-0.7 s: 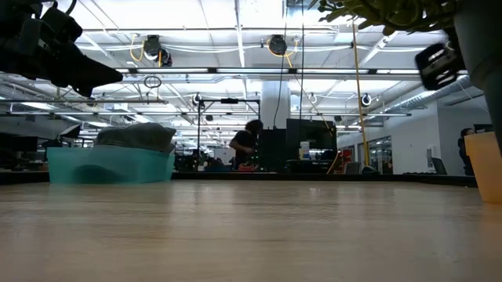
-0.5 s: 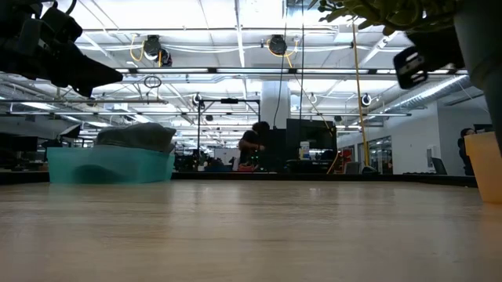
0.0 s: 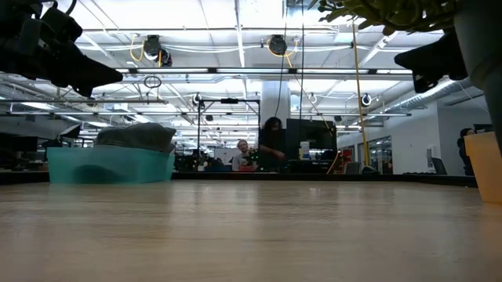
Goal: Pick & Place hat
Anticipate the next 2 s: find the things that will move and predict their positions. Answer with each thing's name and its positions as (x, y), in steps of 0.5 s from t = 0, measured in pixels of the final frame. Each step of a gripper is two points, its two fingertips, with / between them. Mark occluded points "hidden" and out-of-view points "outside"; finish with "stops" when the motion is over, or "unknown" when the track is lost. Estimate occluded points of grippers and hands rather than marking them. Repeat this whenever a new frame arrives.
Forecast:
robot's right gripper: (398, 67)/(398, 67) (393, 88)/(393, 88) (391, 94)/(391, 94) (391, 90)/(391, 90) (391, 89)/(391, 89)

